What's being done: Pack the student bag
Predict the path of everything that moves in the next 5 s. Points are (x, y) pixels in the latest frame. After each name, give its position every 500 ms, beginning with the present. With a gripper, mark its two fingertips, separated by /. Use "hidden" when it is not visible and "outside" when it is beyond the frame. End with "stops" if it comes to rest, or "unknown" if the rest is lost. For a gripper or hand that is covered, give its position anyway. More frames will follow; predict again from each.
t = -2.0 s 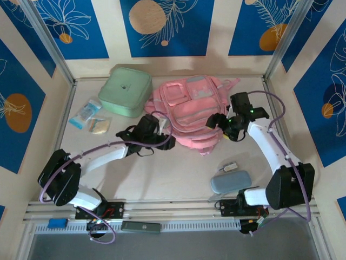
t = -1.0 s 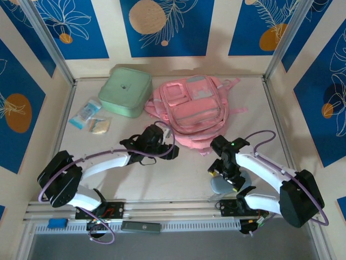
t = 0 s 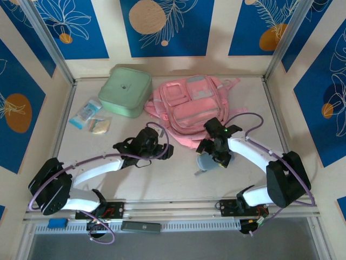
blue-grey pencil case: (216, 159) (220, 165) (223, 171) (223, 169) (224, 166) (224, 163) (223, 162) (223, 162) (222, 161) (228, 156) (232, 149)
robot's left gripper: (157, 145)/(170, 148) (158, 143)/(173, 147) (158, 143)/(173, 147) (158, 143)/(173, 147) (160, 136)/(175, 140) (166, 119)/(181, 127) (166, 119)/(181, 127) (161, 122)/(177, 130) (161, 122)/(177, 129) (167, 113)/(183, 122) (182, 108)/(194, 121)
robot's right gripper: (202, 154)/(220, 163) (204, 159)/(222, 168) (208, 168)/(227, 177) (207, 167)/(225, 176) (208, 165)/(222, 171) (208, 155)/(223, 161) (216, 163)/(233, 175) (213, 155)/(225, 171) (211, 156)/(223, 169) (216, 153)/(227, 165) (225, 143)/(236, 155)

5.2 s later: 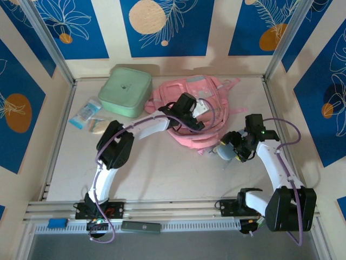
pink backpack: (191, 112) (191, 110) (191, 111) (189, 116) (188, 118) (188, 118) (187, 118) (187, 118) (187, 118) (188, 116) (189, 114)
blue-grey pencil case: (234, 146) (234, 143) (226, 131) (209, 118) (198, 114) (195, 114) hidden hidden hidden hidden hidden
small clear stationery packet: (218, 149) (218, 149) (220, 151) (223, 154) (224, 154) stops
robot's left gripper: (192, 110)/(201, 124) (197, 116)/(197, 117) (196, 100)/(197, 100) (191, 100)/(192, 100) (190, 101)/(190, 101) (190, 101)/(191, 101) (191, 103)/(193, 104) (176, 105)/(185, 105) (158, 123)/(169, 118) (163, 129)/(172, 125) (167, 128)/(173, 124)
robot's right gripper: (224, 143)/(236, 155) (225, 142)/(237, 153) (222, 133)/(234, 143) (199, 113)/(211, 122) (205, 112)/(214, 122) (192, 111)/(194, 114) (212, 109)/(216, 114) (207, 124)/(216, 129) (187, 145)/(199, 148) (200, 135)/(209, 138) (193, 137)/(203, 139)

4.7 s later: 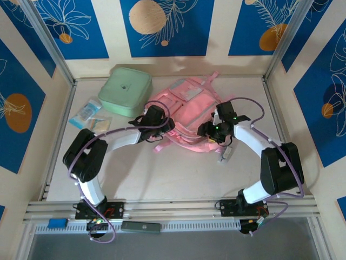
robot's left gripper: (163, 129)/(172, 125) (170, 127)/(174, 124) (173, 124)/(174, 123) (174, 121)/(174, 121) (174, 120)/(174, 120) (174, 121)/(174, 121) (174, 121)/(174, 121) (174, 119)/(174, 119) stops
robot's right gripper: (200, 135)/(209, 138) (191, 139)/(199, 141) (186, 142)/(192, 143) (182, 136)/(185, 137) (181, 134)/(185, 135) (179, 135)/(184, 136) (181, 135)/(186, 138) (182, 134)/(183, 135) (186, 134)/(186, 134) (192, 135)/(192, 135) (190, 137)/(192, 137)

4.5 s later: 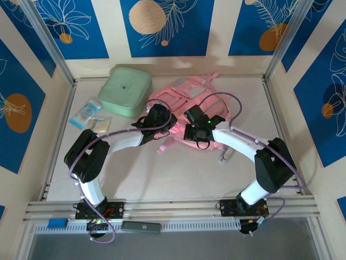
robot's left gripper: (174, 118)/(174, 118) (174, 118)/(174, 118) (173, 118)/(173, 118) (169, 116)/(169, 116) (166, 109)/(169, 106) (173, 124)/(178, 118) (177, 129)/(180, 125) (180, 128)/(180, 128) (169, 123)/(169, 123) (157, 122)/(162, 117) (177, 131)/(182, 124)
robot's right gripper: (192, 135)/(192, 135) (190, 137)/(192, 137) (189, 137)/(190, 137) (203, 136)/(203, 136) (188, 136)/(188, 136) (188, 137)/(188, 137) (189, 137)/(189, 137) (190, 137)/(190, 137) (204, 133)/(204, 133) (191, 134)/(191, 134) (190, 134)/(190, 134)

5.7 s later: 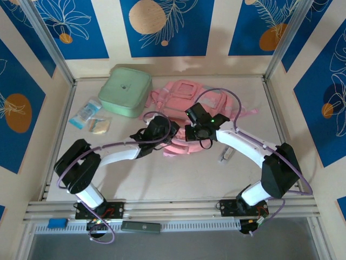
pink backpack: (190, 116) (186, 116) (186, 116) (185, 116) (183, 116) stops
robot's left gripper: (177, 126)/(177, 125) (161, 122)/(161, 122) (148, 121)/(148, 121) (167, 125)/(171, 120) (173, 134)/(177, 127) (171, 137)/(173, 131) (169, 138)/(171, 133) (166, 131)/(166, 130) (161, 130)/(161, 130) (156, 126)/(161, 123) (166, 129)/(172, 127)
robot's right gripper: (192, 134)/(192, 134) (203, 131)/(203, 131) (216, 127)/(216, 127) (203, 129)/(203, 129) (200, 132)/(200, 132) (200, 131)/(200, 131) (199, 131)/(199, 131) (202, 131)/(202, 131) (204, 130)/(204, 130) (192, 121)/(200, 123) (188, 119)/(194, 122)

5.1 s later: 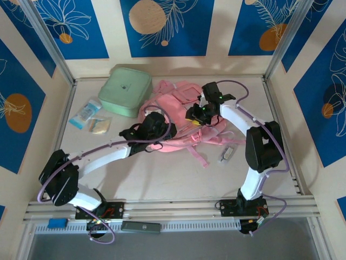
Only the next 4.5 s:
robot's left gripper: (168, 130)/(174, 129) (171, 137)/(181, 135) (168, 137)/(182, 134) (161, 134)/(178, 130) (159, 135)/(173, 132) (168, 137)/(178, 136) (168, 136)/(171, 135) (163, 132)/(164, 132) (169, 131)/(169, 131) (189, 135)/(189, 135)
robot's right gripper: (188, 119)/(193, 122) (189, 117)/(189, 118) (185, 122)/(185, 122) (184, 122)/(184, 122) (184, 122)/(184, 122) (185, 122)/(185, 122) (185, 123)/(185, 123) (188, 120)/(188, 120) (192, 114)/(192, 114) (194, 110)/(199, 116)

